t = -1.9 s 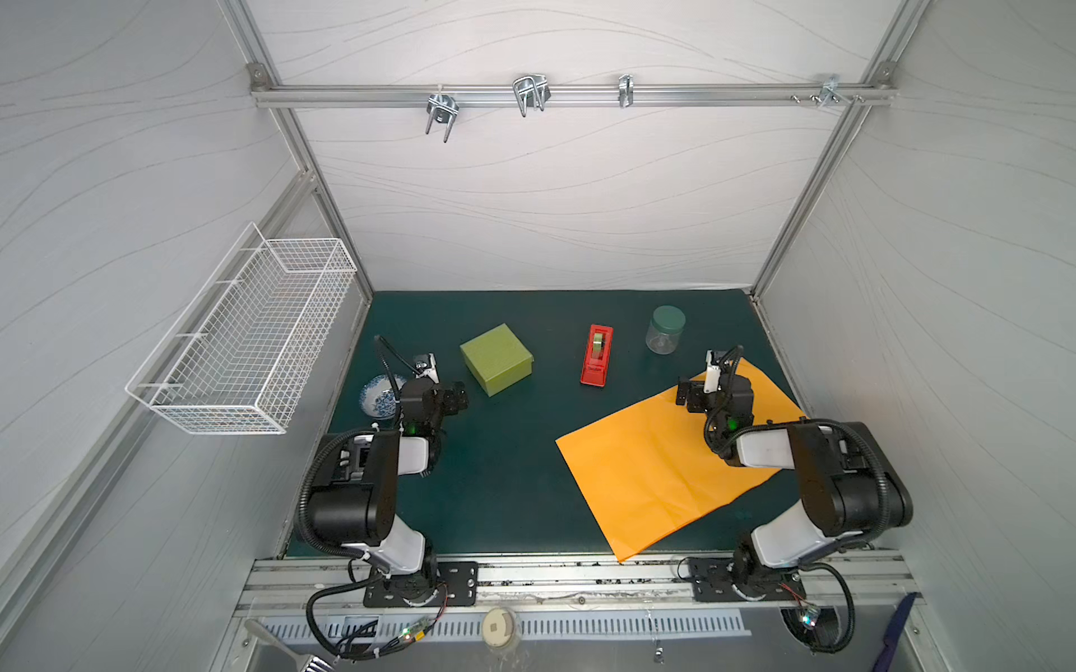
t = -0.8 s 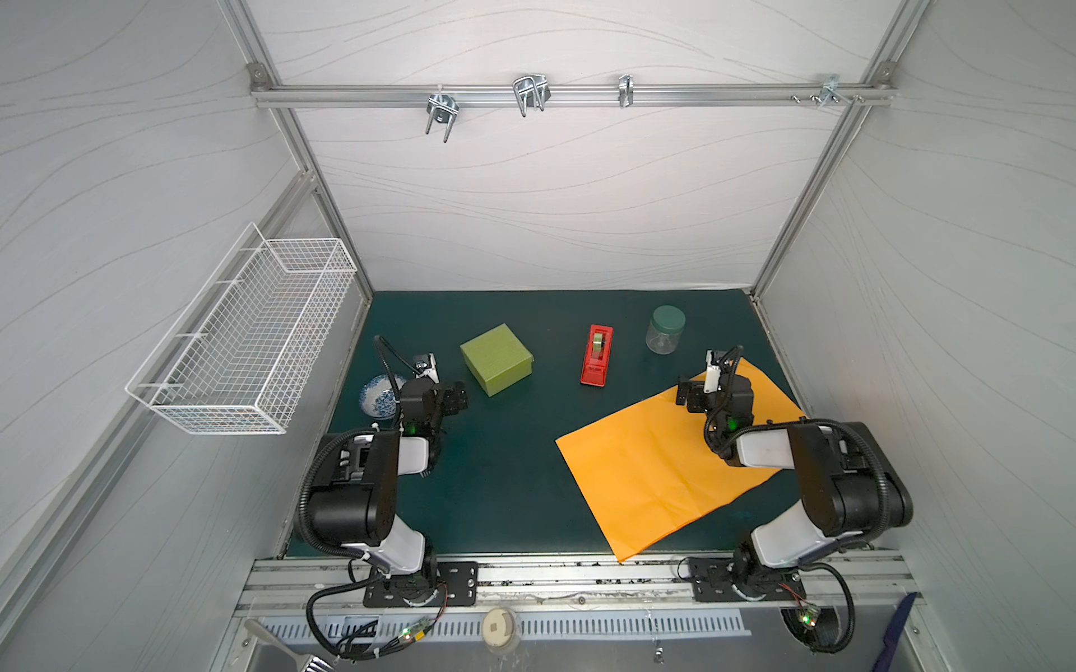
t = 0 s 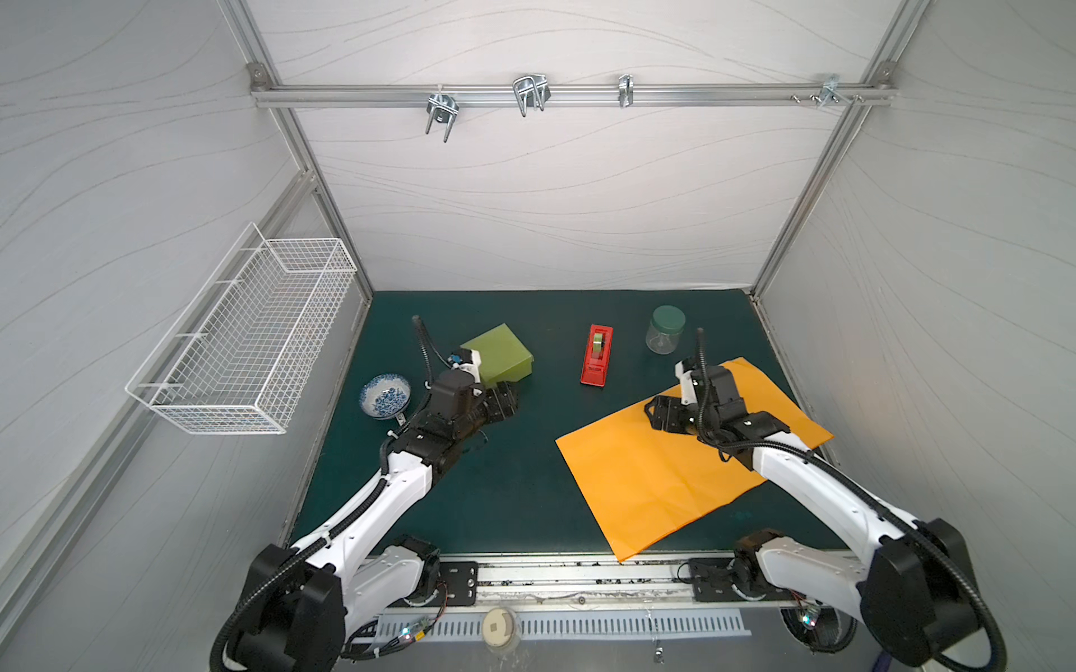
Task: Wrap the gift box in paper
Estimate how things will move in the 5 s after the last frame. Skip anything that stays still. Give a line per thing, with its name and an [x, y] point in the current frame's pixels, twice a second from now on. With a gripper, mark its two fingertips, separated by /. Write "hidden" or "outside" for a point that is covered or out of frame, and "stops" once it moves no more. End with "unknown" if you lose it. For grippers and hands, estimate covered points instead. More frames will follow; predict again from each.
orange wrapping paper: [686, 452] [686, 452] [686, 452] [686, 452] [683, 446] [672, 437] [660, 437] [656, 437] [624, 469] [624, 467] [605, 465]
robot's left gripper: [490, 393]/[518, 386] [552, 457]/[572, 456] [553, 461]/[574, 459] [574, 456]/[589, 455] [574, 440]/[586, 441] [550, 408]/[562, 408] [543, 418]/[562, 418] [551, 445]/[569, 444] [503, 456]/[522, 453] [523, 459]/[538, 458] [488, 461]/[504, 456]
robot's right gripper: [646, 408]/[676, 410] [640, 473]/[658, 472] [626, 478]/[639, 478] [619, 464]/[630, 465] [643, 472]/[665, 474] [644, 495]/[678, 497] [632, 448]/[658, 450] [618, 459]/[635, 460] [588, 474]/[605, 471] [621, 440]/[638, 442] [578, 430]/[592, 429]

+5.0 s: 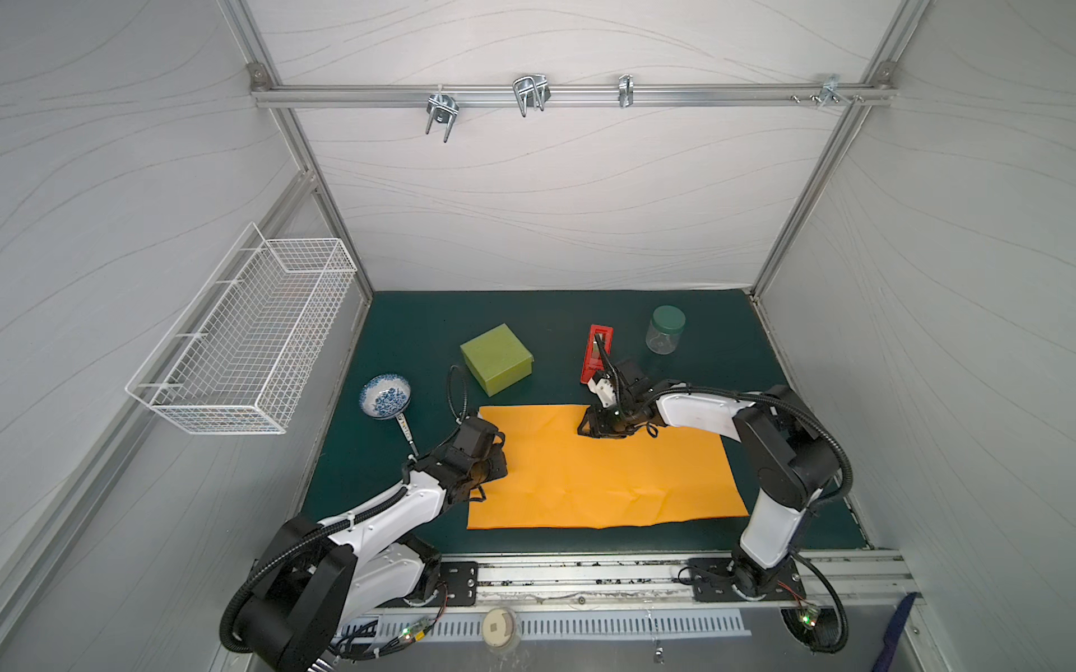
green gift box: [496, 360] [496, 360] [496, 360] [496, 360] [496, 360] [499, 360] [514, 365] [547, 405] [578, 439] [586, 444] [587, 441]
robot's left gripper: [487, 460]/[503, 456] [500, 450]/[517, 445] [480, 418]/[499, 409] [454, 379]/[480, 359] [464, 367]/[488, 348] [472, 362]/[491, 346] [490, 365]/[506, 350] [522, 398]/[539, 385] [553, 441]/[575, 433] stops
robot's right gripper: [579, 430]/[592, 429] [601, 435]/[619, 434] [570, 428]/[583, 428] [528, 365]/[558, 362] [500, 348]/[523, 346] [500, 355]/[518, 354] [521, 355]/[534, 357] [557, 390]/[570, 392] [590, 446]/[607, 446] [594, 435]/[619, 435] [586, 436]/[607, 437]

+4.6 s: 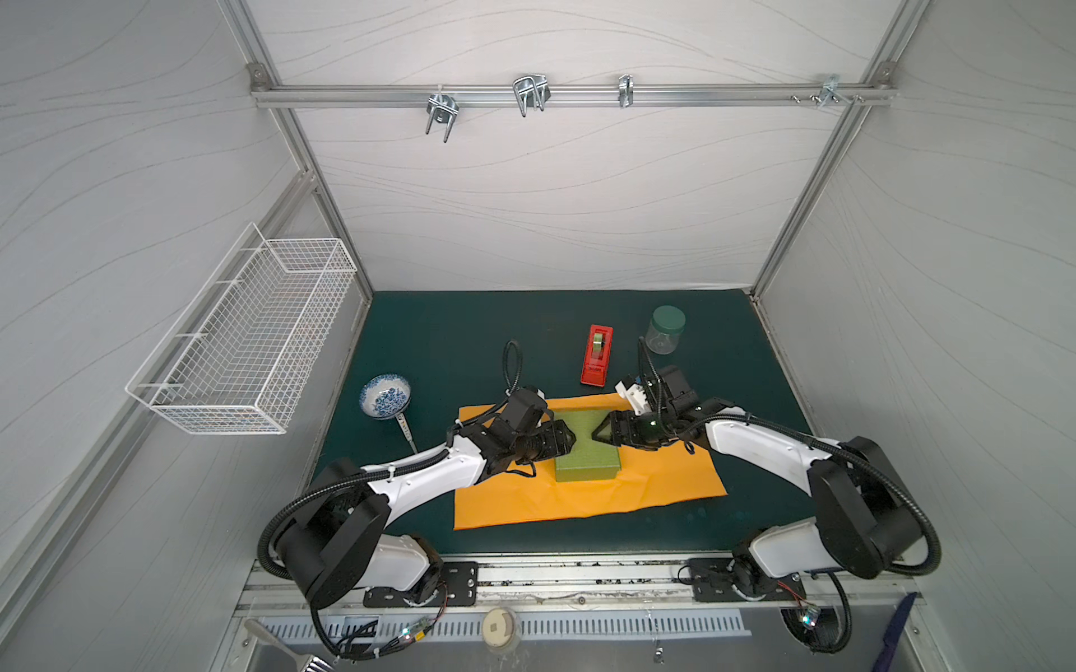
robot's left gripper: [550, 445]/[575, 438] [554, 442]/[575, 436] [552, 442]/[576, 435] [548, 431]/[574, 426] [593, 427]/[617, 426] stops
robot's right gripper: [592, 437]/[616, 437] [586, 435]/[608, 436] [601, 427]/[629, 429] [677, 402]/[712, 418] [668, 416]/[697, 429] [671, 425]/[691, 437] [688, 433]/[693, 436] [688, 427]/[688, 427] [694, 448]/[724, 464] [688, 473]/[729, 497] [684, 466]/[705, 481]

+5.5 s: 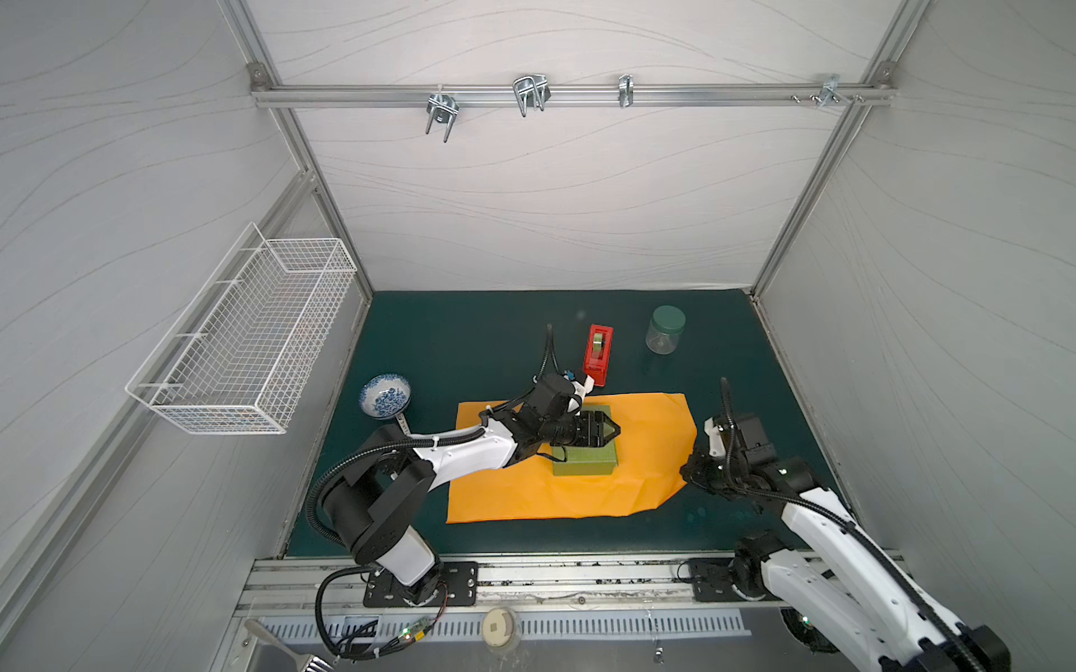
orange wrapping paper: [575, 457] [557, 454] [548, 454] stops
robot's left gripper: [597, 430]/[619, 430] [596, 424]/[617, 416] [595, 415]/[616, 405] [607, 414]/[626, 409] [617, 408]/[621, 408] [600, 423]/[601, 423] [582, 423]/[582, 422] [571, 427]/[571, 427] [563, 429]/[567, 428] [537, 437]/[560, 431] [547, 440]/[559, 438]
robot's right gripper: [682, 466]/[682, 466] [637, 459]/[637, 459] [618, 458]/[618, 458] [611, 458]/[611, 458] [608, 461]/[609, 459] [614, 470]/[637, 447] [608, 431]/[640, 425] [592, 432]/[627, 431] [582, 434]/[615, 433] stops

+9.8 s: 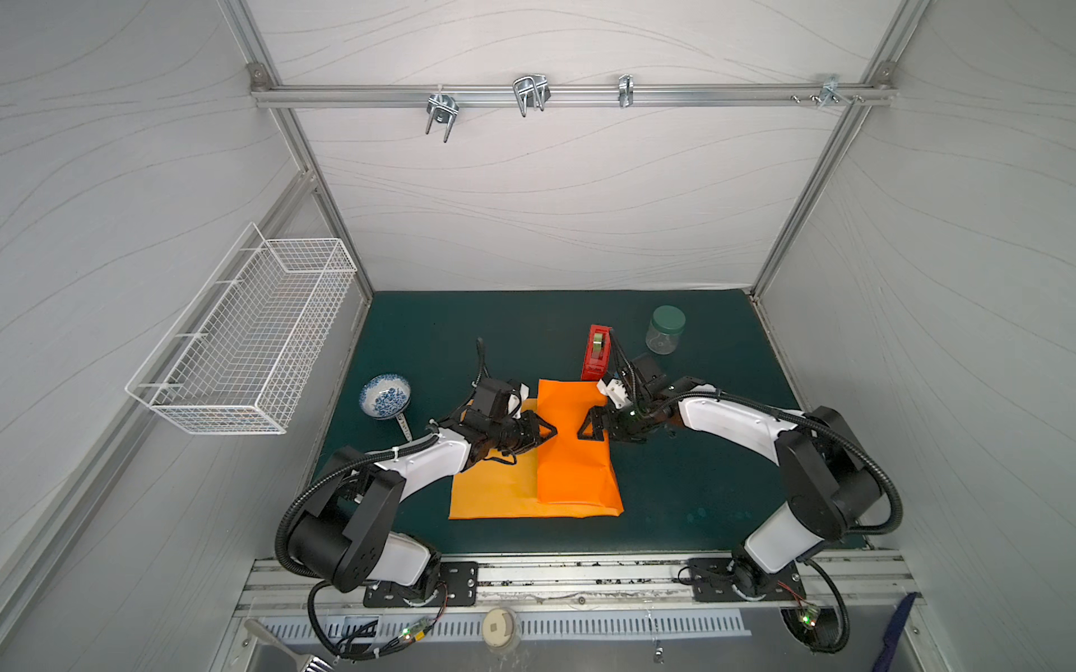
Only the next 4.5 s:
robot's right gripper: [579, 436]/[608, 434] [586, 432]/[615, 433] [591, 431]/[620, 432] [589, 435]/[618, 434] [580, 438]/[610, 434] [583, 436]/[615, 431] [597, 429]/[629, 427] stops

